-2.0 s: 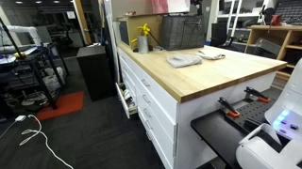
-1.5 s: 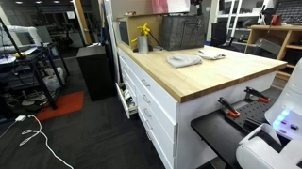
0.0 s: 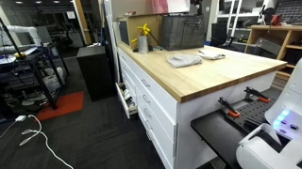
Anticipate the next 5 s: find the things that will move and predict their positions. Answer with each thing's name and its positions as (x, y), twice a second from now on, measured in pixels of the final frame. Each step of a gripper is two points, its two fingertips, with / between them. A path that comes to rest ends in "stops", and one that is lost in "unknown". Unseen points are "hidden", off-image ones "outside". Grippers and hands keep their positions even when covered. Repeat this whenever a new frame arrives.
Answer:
gripper: (220, 11)/(200, 15) (216, 12)/(197, 16) (204, 12)/(186, 14) (199, 12)/(183, 15) (195, 15)/(181, 18) (191, 19)/(178, 21) (191, 18)/(178, 20) (192, 21)/(179, 24) (197, 33)/(184, 33) (193, 40)/(181, 39) (189, 45)/(177, 44)

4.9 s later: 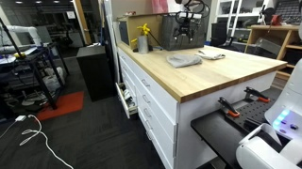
grey cloth: (184, 61) (184, 61) (184, 61) (184, 61) (184, 60) (184, 59) (184, 60) (185, 61) (188, 62) (192, 65) (196, 66)
gripper: (189, 44)/(177, 43) (188, 49)/(177, 48) (188, 52)/(177, 51) (187, 55)/(179, 55) (184, 54)/(182, 54) (183, 49)/(182, 49) (185, 52)/(184, 52) (191, 54)/(190, 54) (203, 63)/(202, 63) (214, 71)/(213, 71) (218, 74)/(218, 74)

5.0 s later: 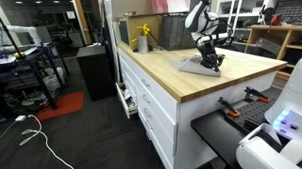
grey cloth: (196, 66) (195, 67) (195, 67) (195, 67) (195, 67) (195, 67) (195, 67) (194, 66) (191, 65) (188, 64) (181, 62)
gripper: (218, 74)/(218, 74) (214, 71)/(208, 71) (210, 56)/(196, 55) (201, 44)/(187, 43) (193, 44)/(180, 45) (185, 48)/(173, 50) (179, 54)/(167, 56) (177, 61)/(168, 62) (175, 61)/(172, 61) (171, 55)/(170, 55) (166, 47)/(165, 47)

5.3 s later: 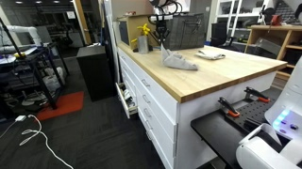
grey cloth: (176, 61) (175, 62) (175, 62) (175, 62) (175, 63) (175, 63) (176, 62) (177, 63) (182, 65) (188, 69) (189, 75)
gripper: (163, 44)/(162, 44) (165, 41)/(157, 41) (175, 45)/(164, 44) (182, 53)/(171, 51) (183, 59)/(175, 58) (178, 56)/(177, 56) (179, 52)/(179, 52) (186, 57)/(186, 57) (193, 62)/(192, 62) (195, 54)/(194, 54) (201, 45)/(191, 43)

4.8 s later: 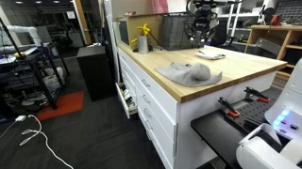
gripper: (198, 48)/(193, 47) (204, 47)/(188, 44) (195, 52)/(183, 50) (190, 60)/(186, 60) (191, 67)/(191, 67) (192, 65)/(192, 65) (192, 60)/(192, 60) (188, 64)/(188, 64) (189, 68)/(189, 68) (189, 67)/(189, 67) (190, 64)/(190, 64)

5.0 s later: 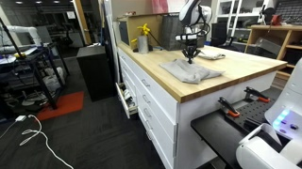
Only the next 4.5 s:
grey cloth: (190, 71) (193, 66) stops
gripper: (190, 64)/(190, 64) (194, 60)/(194, 60) (197, 59)/(197, 59) (199, 59)/(196, 59) (203, 59)/(193, 59) (200, 57)/(187, 57) (202, 59)/(189, 60) (204, 56)/(191, 57) (200, 55)/(188, 55) (199, 56)/(187, 56)

